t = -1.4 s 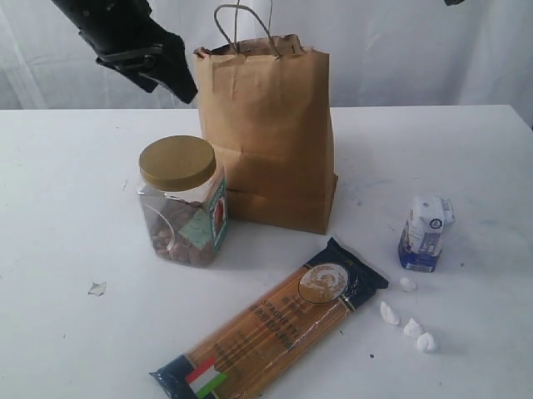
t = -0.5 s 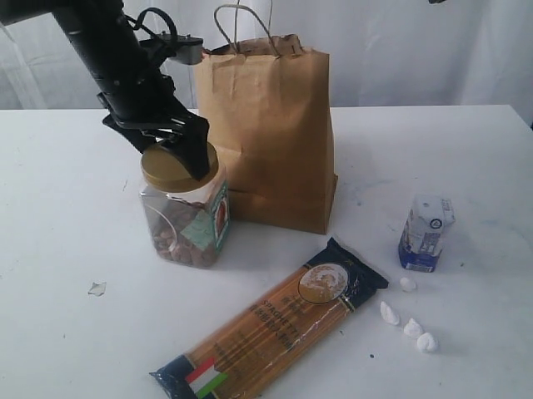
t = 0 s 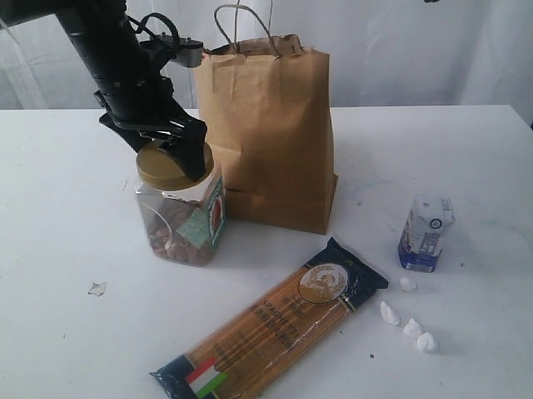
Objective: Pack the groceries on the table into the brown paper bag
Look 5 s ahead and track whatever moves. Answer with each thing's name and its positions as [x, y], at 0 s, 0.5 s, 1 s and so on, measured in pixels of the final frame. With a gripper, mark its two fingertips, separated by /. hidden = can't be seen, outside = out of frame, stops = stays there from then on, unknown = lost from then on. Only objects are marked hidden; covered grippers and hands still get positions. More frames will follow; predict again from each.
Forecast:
clear jar with gold lid: [181, 202] [176, 130] [171, 59] [171, 2] [187, 2] [213, 19] [242, 39] [271, 59] [274, 83] [272, 98] [272, 98]
robot's left gripper: [148, 153]/[205, 172] [86, 88]/[151, 122] outside outside outside outside outside [271, 5]/outside [273, 51]/[289, 54] [262, 63]/[282, 67] [259, 60]/[280, 65]
robot's right gripper: outside outside outside outside outside outside [415, 2]/[415, 2] stops

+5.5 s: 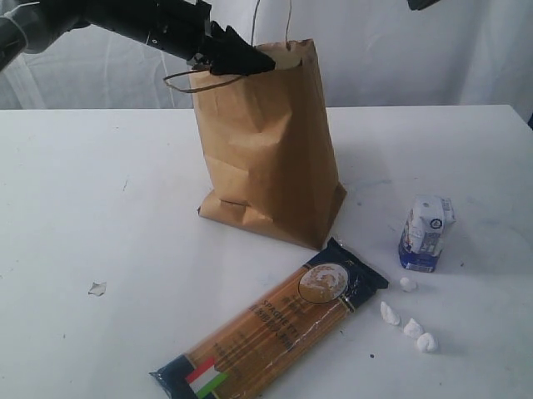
robot's left gripper: [256, 62]/[279, 65] [202, 5]/[227, 4] [109, 9]/[143, 6] [92, 2]/[94, 1] [0, 12]/[3, 11] outside outside outside outside outside outside
robot's right gripper: [413, 1]/[413, 1] [413, 1]/[413, 1] [412, 5]/[412, 5] [409, 11]/[409, 11] [439, 17]/[439, 17] [441, 88]/[441, 88] [475, 49]/[475, 49] [344, 242]/[344, 242] [257, 324]/[255, 318] [278, 375]/[256, 294] [280, 378]/[259, 303]

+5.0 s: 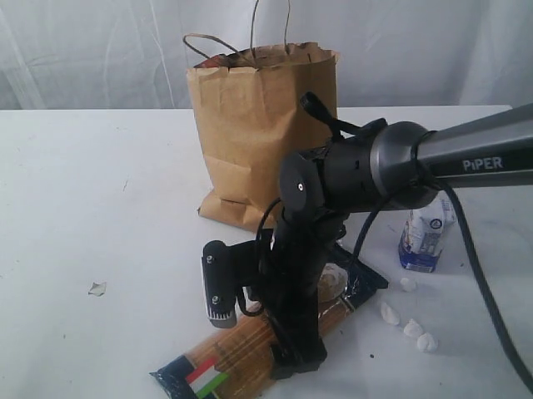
spaghetti packet: [271, 329] [281, 334] [266, 301] [152, 248] [259, 72] [313, 2] [333, 3] [352, 3] [363, 4] [328, 4] [343, 3]
elongated white garlic clove: [389, 313] [411, 372] [411, 396] stops
white garlic clove: [413, 328] [425, 340] stops
white garlic clove: [426, 342] [448, 354] stops
robot's right gripper: [280, 378]/[259, 303] [273, 346]/[274, 319] [257, 294]/[259, 285] [159, 237]/[164, 230] outside outside outside outside outside outside outside

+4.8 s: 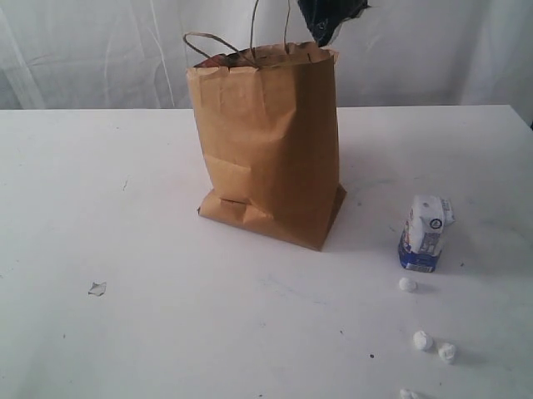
spaghetti packet: [331, 3] [360, 3] [388, 3] [410, 3] [411, 3] [411, 3] [392, 4] [363, 4] [334, 6] [306, 9] [299, 11]
robot's left gripper: outside outside outside outside outside outside [81, 3]/[82, 3] [248, 50]/[267, 53] outside [259, 14]/[289, 12] [272, 42]/[299, 55]

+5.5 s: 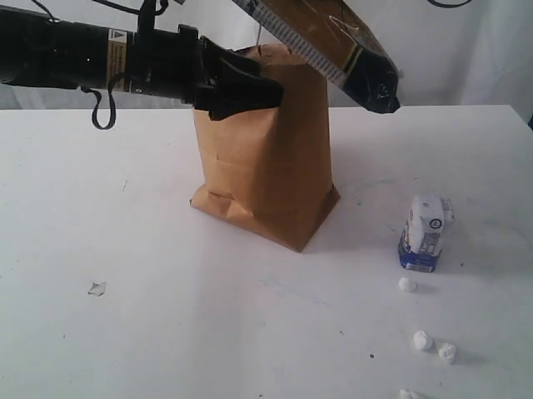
brown paper bag: [265, 146] [265, 146] [260, 147] [249, 150] [235, 147] [214, 142] stops
spaghetti packet: [298, 13] [297, 13] [297, 17] [297, 26] [296, 27] [295, 29] [294, 31] [294, 34] stops
robot's left gripper: [266, 81]/[289, 96] [263, 88]/[287, 98] [245, 85]/[274, 92] [192, 129]/[216, 129] [176, 104]/[202, 92] [175, 64]/[202, 41] [209, 31]/[240, 10] [187, 62]/[212, 38] [182, 53]/[197, 15] outside [159, 8]/outside
robot's right gripper: outside outside outside outside outside outside outside [293, 2]/[296, 2] [297, 10]/[299, 10] stops

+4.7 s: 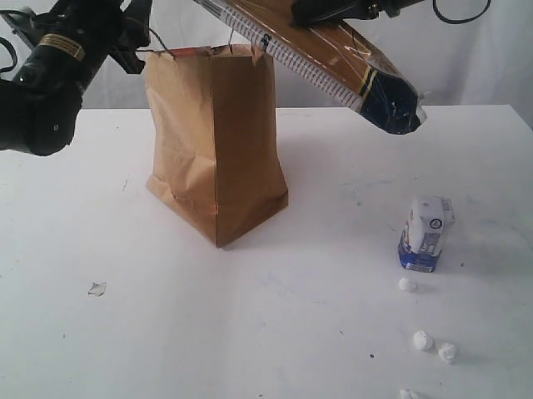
spaghetti packet: [293, 37] [293, 37] [294, 41] [289, 49] [266, 86] [273, 123] [302, 154] [267, 257] [246, 318] stops
robot's left gripper: outside [149, 58]/[127, 1] [146, 88]/[136, 33] [181, 169]/[203, 162] [248, 173]/[273, 183] [248, 137]/[276, 137] [253, 134]/[280, 135] [231, 94]/[255, 70] [237, 218]/[267, 243] [255, 261]/[322, 314] [228, 284]/[290, 333]
robot's right gripper: [297, 10]/[299, 10] [297, 12]/[300, 12] [299, 15]/[301, 15] [301, 21]/[304, 21] [263, 50]/[266, 50] [251, 99]/[254, 98] [282, 125]/[286, 124] [260, 185]/[260, 185] [400, 235]/[400, 235] [484, 278]/[485, 278] [473, 291]/[473, 291]

